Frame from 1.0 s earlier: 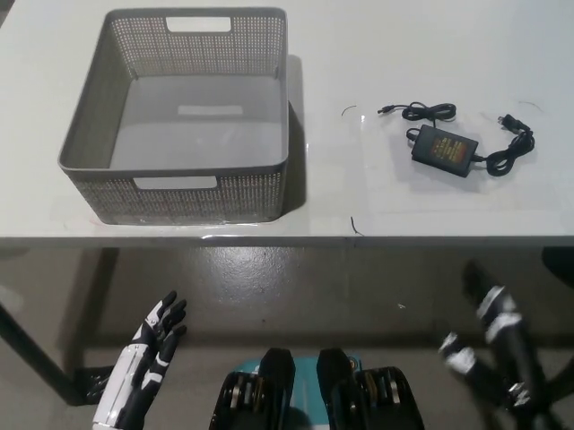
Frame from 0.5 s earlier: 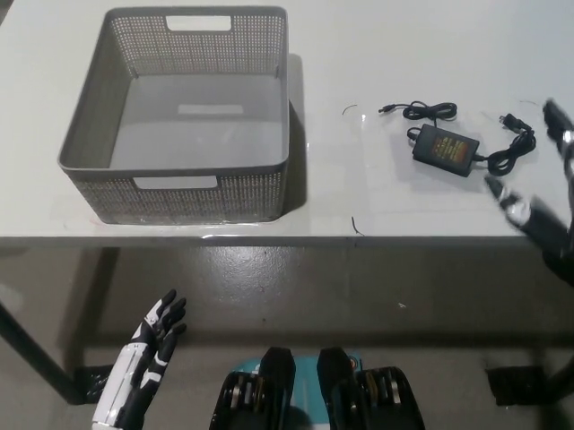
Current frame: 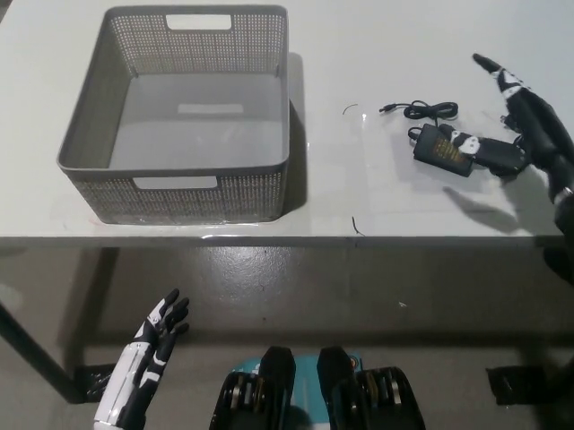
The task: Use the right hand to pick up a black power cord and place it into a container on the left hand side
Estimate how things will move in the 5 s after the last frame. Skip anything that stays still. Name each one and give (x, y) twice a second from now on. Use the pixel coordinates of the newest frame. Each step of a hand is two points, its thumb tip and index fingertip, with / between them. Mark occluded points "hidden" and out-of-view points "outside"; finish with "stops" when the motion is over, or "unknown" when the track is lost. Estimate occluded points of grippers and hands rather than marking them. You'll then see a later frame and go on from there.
black power adapter with cord: (456, 144) (456, 144) (456, 144) (456, 144) (456, 144) (456, 144) (456, 144) (456, 142) (458, 129) (463, 103) hidden
left hand: (187, 326)/(177, 290) (187, 325)/(177, 290) (186, 324)/(177, 289) (186, 323)/(177, 288) (187, 319)/(177, 284) (188, 315)/(178, 280) (189, 312)/(180, 276) (190, 308)/(181, 272) (191, 305)/(182, 269) stops
right hand: (440, 126)/(474, 56) (424, 150)/(447, 81) (423, 159)/(443, 90) (436, 157)/(459, 93) (439, 154)/(462, 97) (437, 159)/(461, 104) (441, 172)/(463, 122) (444, 170)/(463, 125) (453, 154)/(466, 106) (458, 123)/(471, 72) (468, 46)/(478, 23)

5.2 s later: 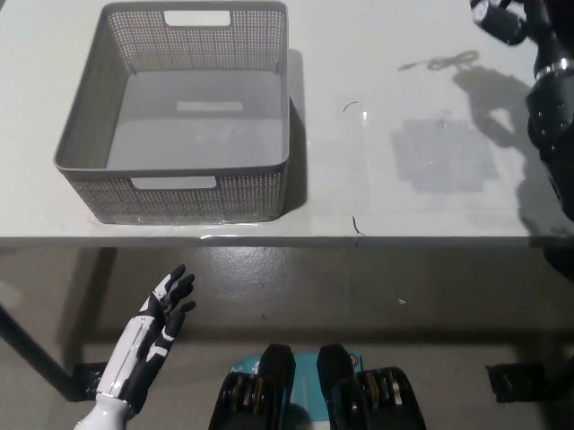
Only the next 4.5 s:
black power adapter with cord: hidden hidden (126, 1) (143, 20) (166, 69) (180, 126) (184, 161) stops
left hand: (194, 304)/(184, 266) (194, 311)/(182, 271) (193, 311)/(183, 273) (192, 308)/(185, 272) (195, 304)/(188, 267) (200, 300)/(194, 263) (206, 298)/(202, 261) (207, 300)/(203, 262) stops
right hand: (474, 3)/(482, 0) outside (197, 0)/(206, 0) (168, 24)/(183, 0) (159, 80)/(173, 28) (172, 137)/(182, 65) (163, 132)/(194, 53) (173, 56)/(239, 0) (259, 53)/(349, 5) (399, 159)/(472, 26)

